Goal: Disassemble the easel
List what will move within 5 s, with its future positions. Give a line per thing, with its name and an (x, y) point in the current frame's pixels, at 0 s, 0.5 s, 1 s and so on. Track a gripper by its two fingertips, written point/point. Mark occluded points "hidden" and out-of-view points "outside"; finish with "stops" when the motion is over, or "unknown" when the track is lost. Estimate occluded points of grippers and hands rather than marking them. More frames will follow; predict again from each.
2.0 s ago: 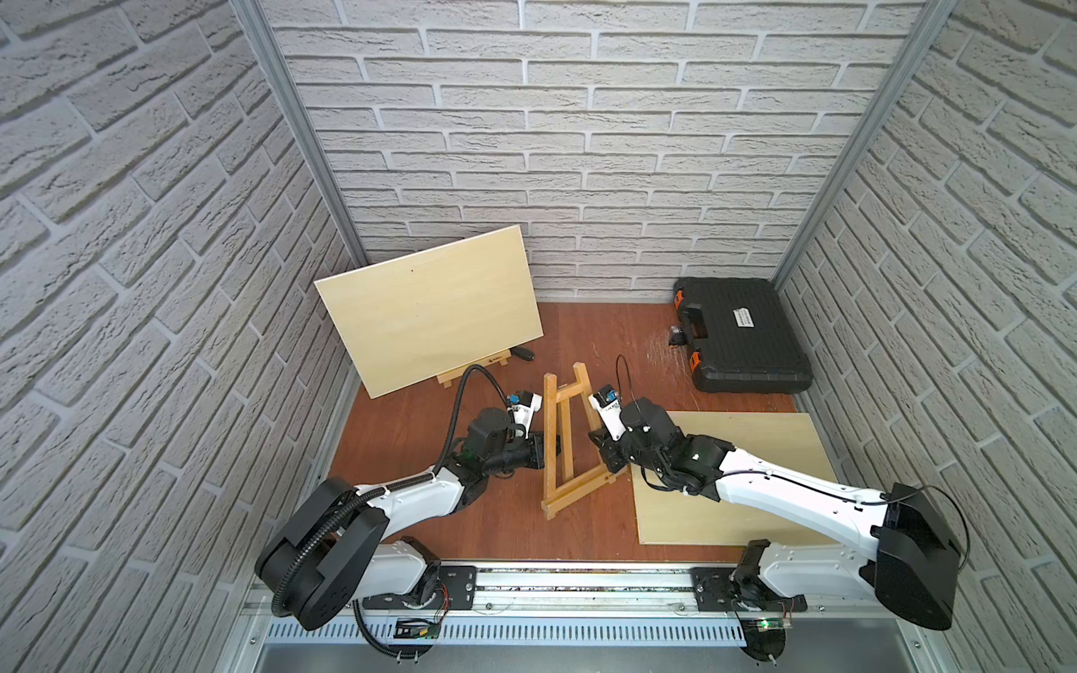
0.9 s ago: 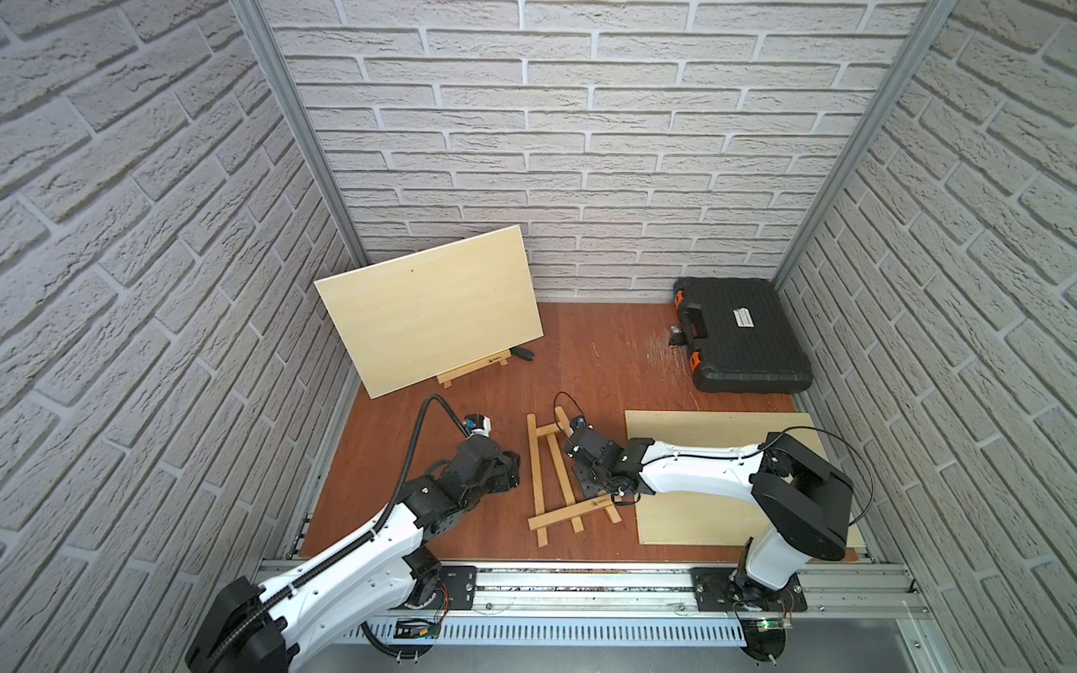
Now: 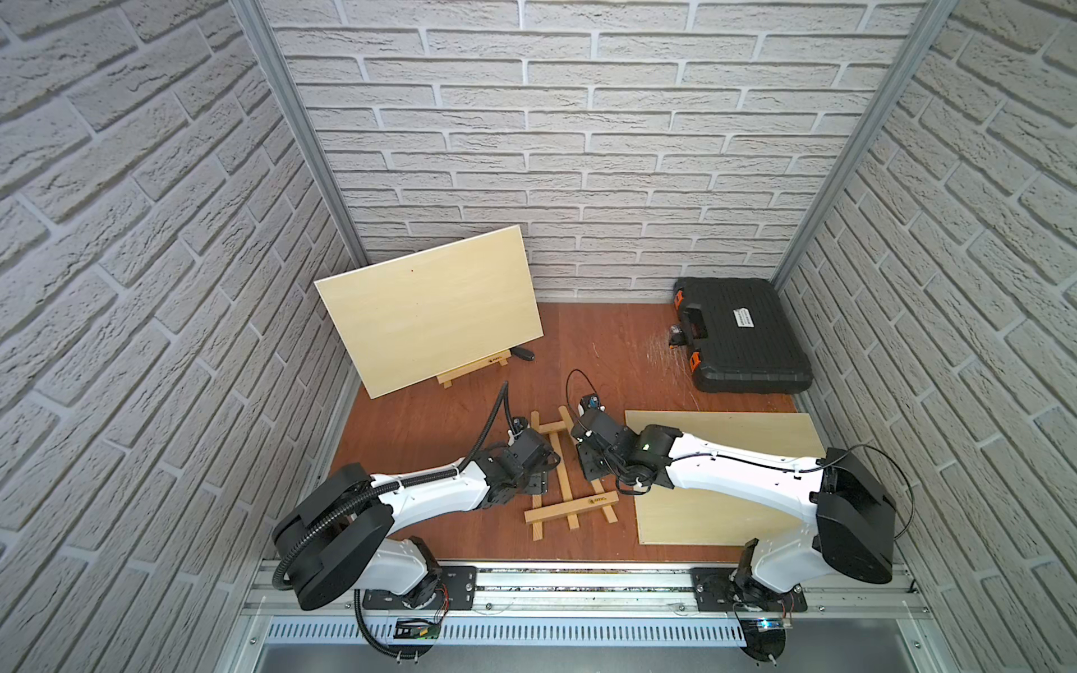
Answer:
small wooden easel: (565, 476) (548, 476) (533, 476) (533, 476) (508, 478) (452, 486) (442, 485) stops
robot's left gripper: (512, 472)/(542, 472) (481, 472)/(510, 468) (531, 449)/(563, 445) (545, 461)/(569, 456) (529, 470)/(538, 468) (469, 485)/(477, 482) (464, 481)/(472, 478) (462, 467)/(490, 460) (453, 467)/(482, 456) (451, 475)/(480, 463) (450, 479)/(480, 467)
robot's right gripper: (579, 455)/(598, 448) (582, 456)/(602, 450) (588, 453)/(613, 446) (612, 455)/(637, 449) (610, 455)/(635, 449) (603, 455)/(628, 449) (598, 457)/(621, 451) (586, 454)/(610, 449) (523, 423)/(550, 420) (494, 394)/(516, 400) (489, 355)/(504, 363)

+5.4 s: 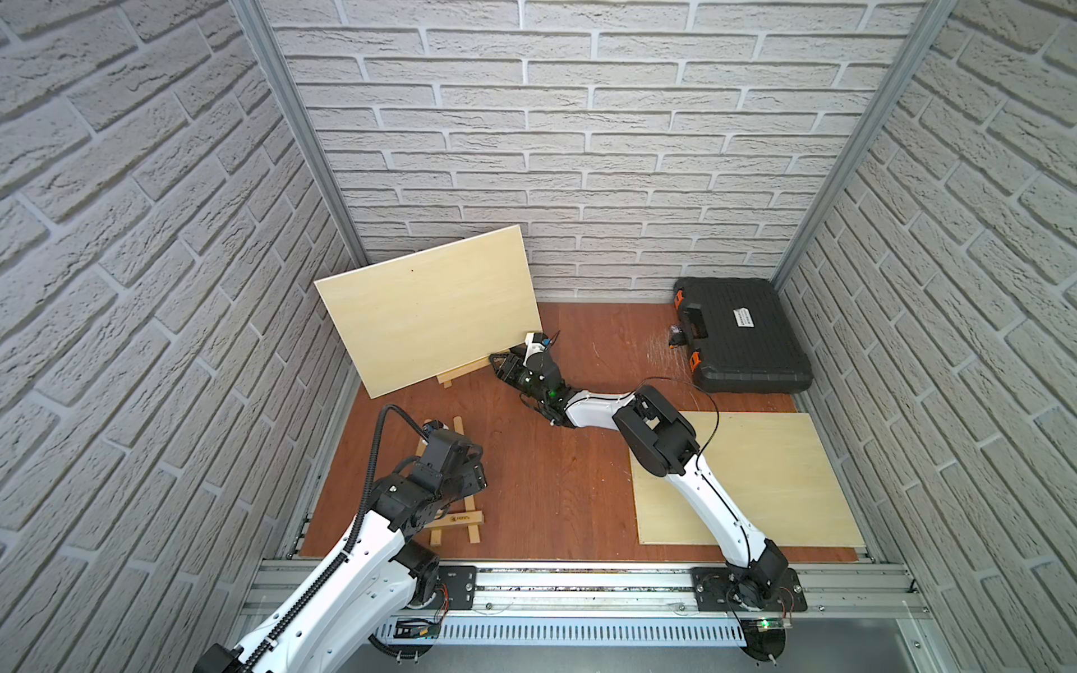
small wooden easel: (459, 323) (459, 321) (458, 320) (458, 320) (458, 320) (458, 320) (458, 320) (456, 320) (456, 320) (471, 326) (503, 340)
light plywood board: (434, 310) (434, 308) (433, 308) (433, 308) (433, 308) (431, 308) (431, 308) (429, 308) (429, 308) (446, 313) (481, 324)
robot's right gripper: (491, 355)/(502, 361) (494, 352)/(502, 357) (499, 350)/(503, 353) (505, 349)/(508, 354) (504, 348)/(510, 356) (504, 347)/(510, 355) (499, 339)/(505, 348) (498, 337)/(503, 346) (501, 339)/(503, 345) (514, 347)/(516, 353) (546, 365)/(548, 371)

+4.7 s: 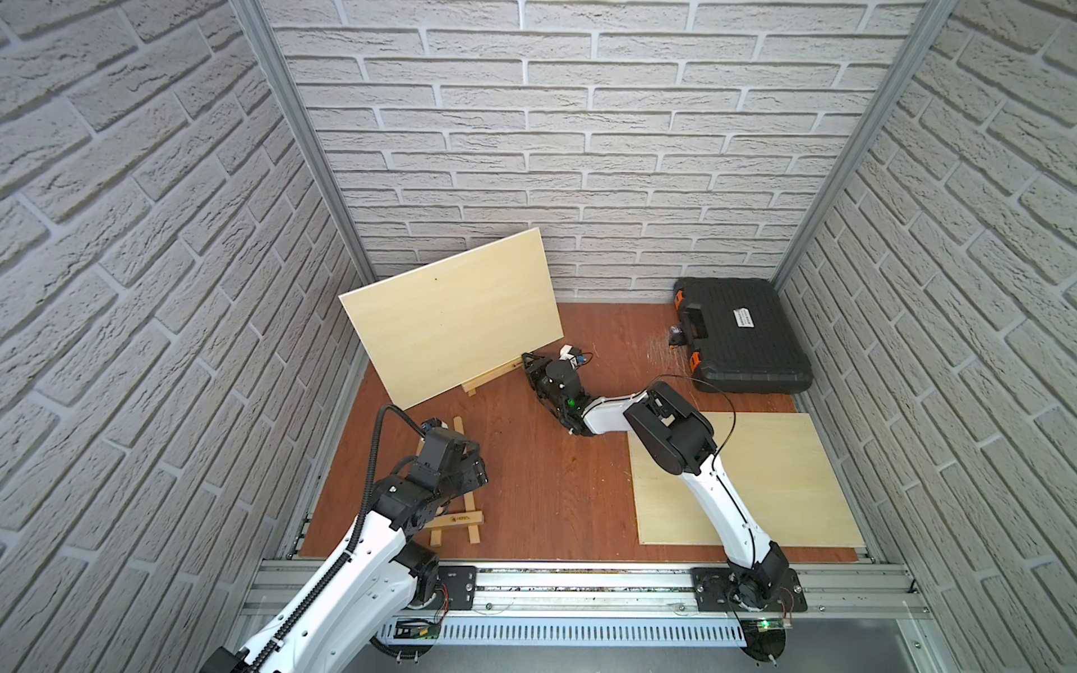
small wooden easel: (480, 330) (518, 347) (545, 363) (545, 363) (545, 363) (545, 363) (545, 363) (546, 363) (548, 362) stops
light plywood board: (456, 316) (498, 330) (527, 345) (527, 345) (527, 345) (527, 345) (528, 345) (531, 345) (534, 343) stops
robot's left gripper: (450, 477)/(482, 463) (451, 476)/(482, 463) (452, 473)/(484, 461) (434, 450)/(472, 436) (408, 424)/(443, 411) (422, 388)/(443, 385) (434, 368)/(443, 368) (438, 359)/(446, 361) (446, 353)/(450, 355) stops
robot's right gripper: (525, 353)/(528, 359) (561, 375)/(563, 381) (583, 398)/(585, 404) (579, 398)/(585, 408) (577, 403)/(589, 412) (584, 422)/(599, 424) (601, 401)/(615, 403) (627, 351)/(636, 354) (637, 323)/(643, 325) (629, 315)/(633, 317) (625, 309)/(624, 310)

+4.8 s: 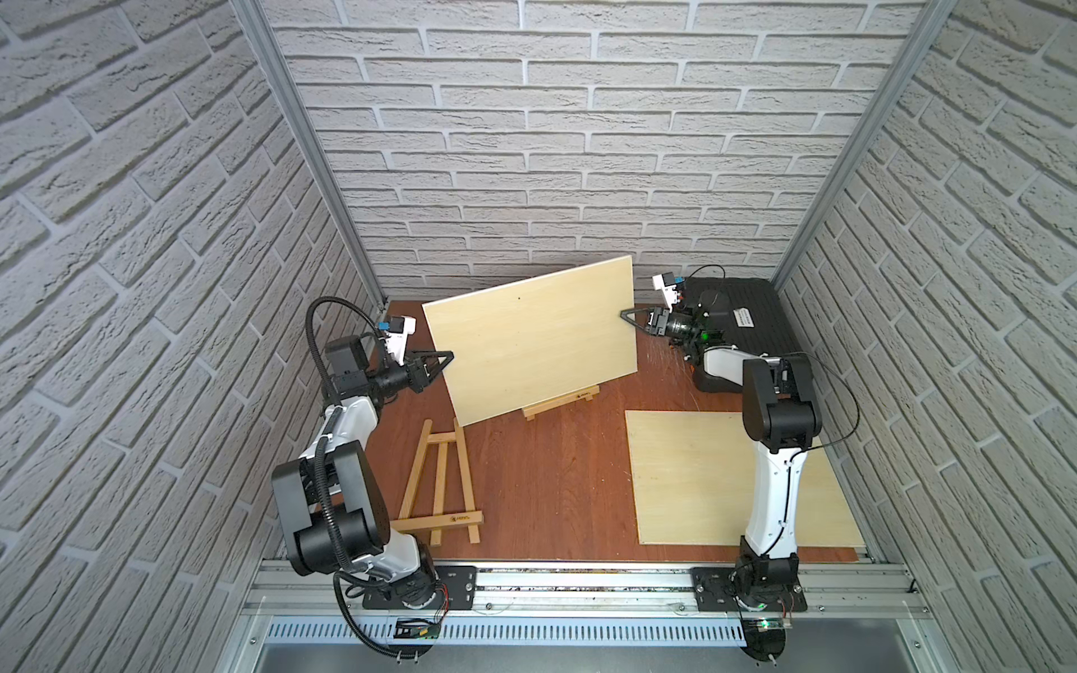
light plywood board: (535, 338) (541, 339) (545, 340) (546, 339) (548, 340) (549, 342) (549, 342) (551, 337) (556, 340) (567, 375) (552, 446)
robot's left gripper: (447, 354)/(451, 355) (453, 350)/(456, 352) (453, 348)/(456, 349) (455, 347)/(459, 348) (458, 351)/(462, 353) (458, 350)/(464, 353) (458, 349)/(466, 352) (456, 346)/(466, 349) (454, 345)/(464, 349) (455, 378)/(465, 380) (493, 393)/(494, 393)
robot's right gripper: (623, 313)/(623, 314) (629, 306)/(628, 306) (632, 305)/(631, 304) (633, 304)/(633, 303) (634, 308)/(635, 306) (635, 313)/(636, 309) (636, 314)/(639, 310) (640, 305)/(643, 301) (648, 307)/(651, 303) (658, 349)/(663, 345) (644, 424)/(646, 424)

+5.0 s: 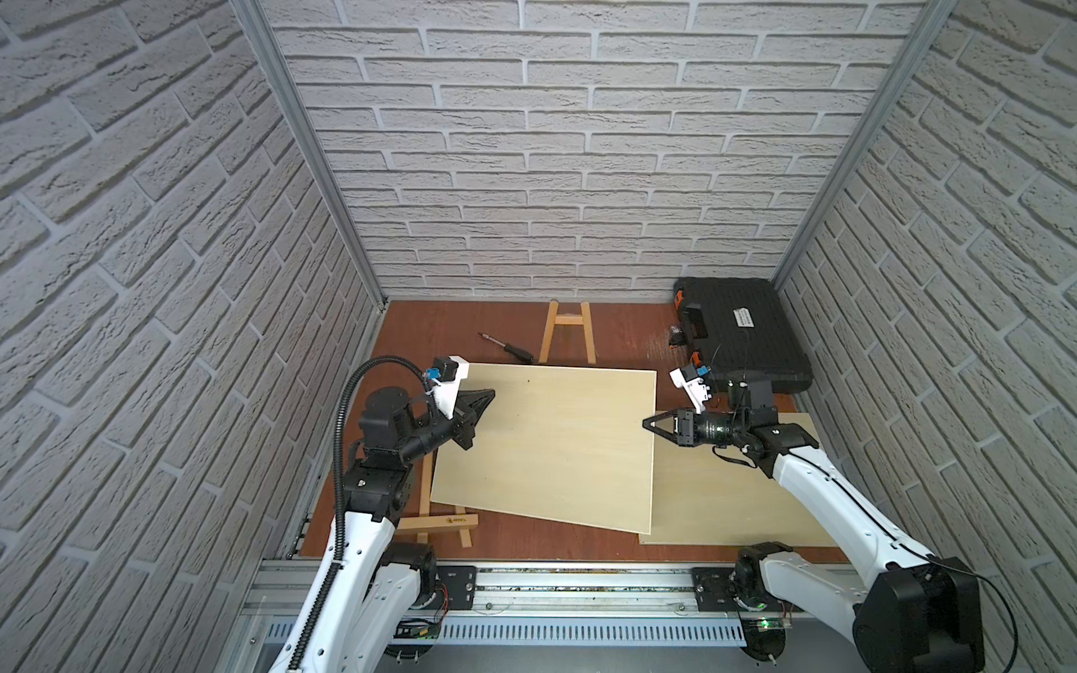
light plywood board: (552, 446) (557, 451) (557, 454) (557, 454) (566, 450) (575, 447) (589, 451) (610, 469) (626, 483) (634, 493) (656, 499)
robot's left gripper: (493, 393)/(494, 393) (478, 400)/(492, 403) (448, 395)/(472, 388) (462, 391)/(476, 385) (474, 387)/(480, 384) (485, 380)/(486, 379) (506, 396)/(507, 395) (518, 404)/(520, 402) (531, 420)/(534, 419) (531, 440)/(537, 435) (551, 453)/(554, 451)
robot's right gripper: (644, 424)/(646, 424) (651, 431)/(654, 432) (653, 433)/(655, 433) (653, 432)/(656, 433) (655, 430)/(658, 430) (670, 429)/(675, 430) (668, 422)/(677, 423) (670, 417)/(688, 419) (676, 432)/(696, 434) (672, 441)/(692, 445) (672, 442)/(692, 445)

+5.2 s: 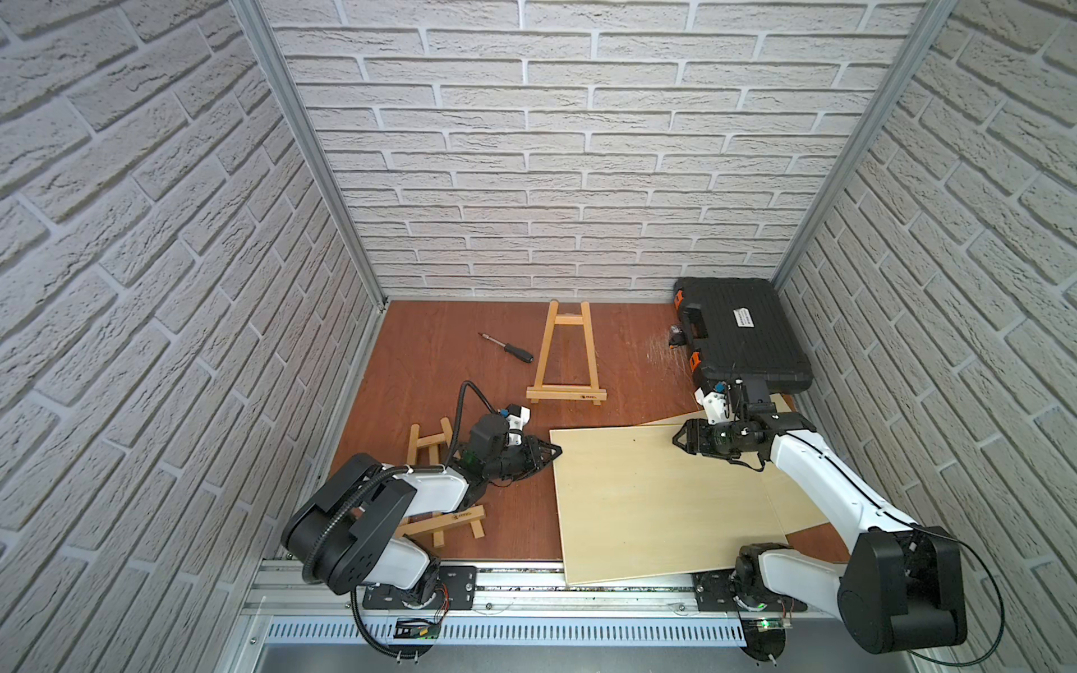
light plywood board: (666, 501) (694, 501) (717, 499) (729, 496) (730, 495) (732, 493) (732, 493) (734, 493) (736, 492) (726, 482) (715, 471)
robot's left gripper: (558, 455)/(561, 453) (584, 456)/(587, 454) (609, 457)/(612, 456) (621, 452)/(624, 451) (620, 461)/(632, 459) (607, 467)/(625, 466) (625, 487)/(643, 483) (637, 510)/(648, 504) (640, 503)/(645, 500) (620, 475)/(624, 472) (617, 478)/(621, 475)
robot's right gripper: (674, 441)/(694, 445) (706, 431)/(737, 442) (721, 430)/(752, 445) (732, 436)/(766, 460) (728, 441)/(761, 467) (737, 460)/(771, 491) (735, 461)/(768, 491) (733, 456)/(765, 487) (731, 456)/(763, 486) (731, 457)/(762, 487) (734, 463)/(766, 495)

